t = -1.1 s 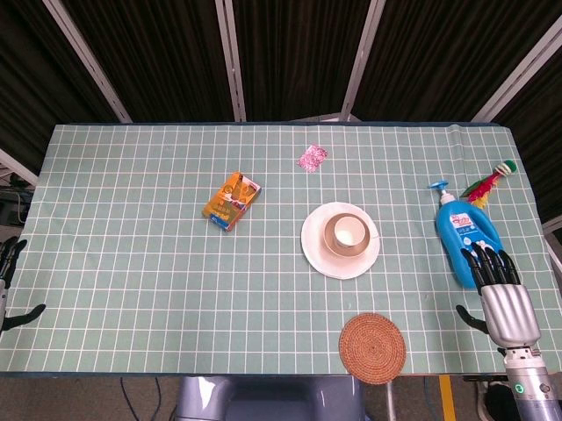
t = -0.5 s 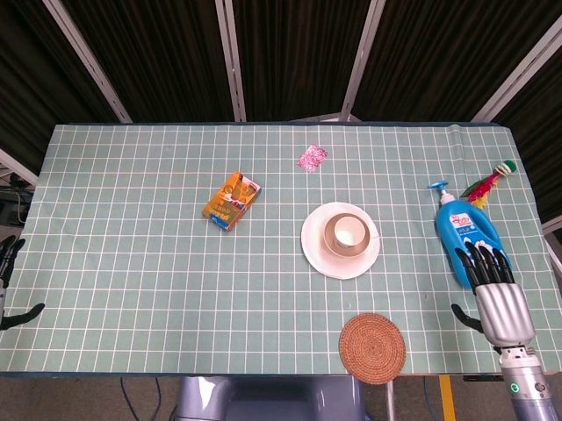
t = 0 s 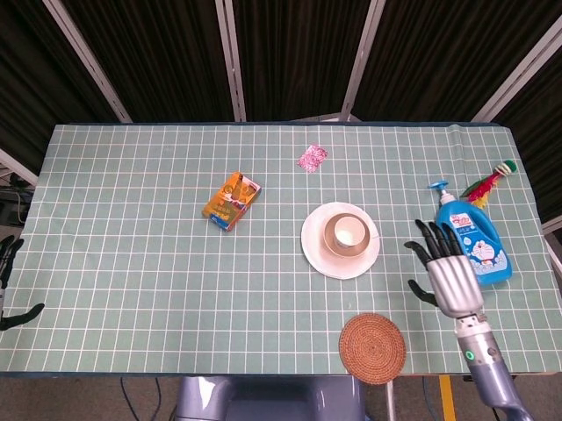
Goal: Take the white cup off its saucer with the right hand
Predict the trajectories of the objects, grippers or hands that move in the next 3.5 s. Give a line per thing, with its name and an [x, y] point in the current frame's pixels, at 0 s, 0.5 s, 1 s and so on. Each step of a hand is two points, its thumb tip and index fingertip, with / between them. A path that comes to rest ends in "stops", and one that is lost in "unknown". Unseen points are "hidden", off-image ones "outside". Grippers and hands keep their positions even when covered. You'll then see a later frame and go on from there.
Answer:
white cup: [349, 232] [349, 232] [349, 232] [348, 231] [345, 230] [402, 244] [413, 262] [412, 272]
right robot hand: [410, 282]/[406, 245] [356, 260]/[354, 243] [355, 254]/[354, 239] [353, 248]/[352, 242] [351, 245]/[350, 239] [407, 260]/[407, 254] [419, 276]/[418, 271] [417, 288]/[415, 269]

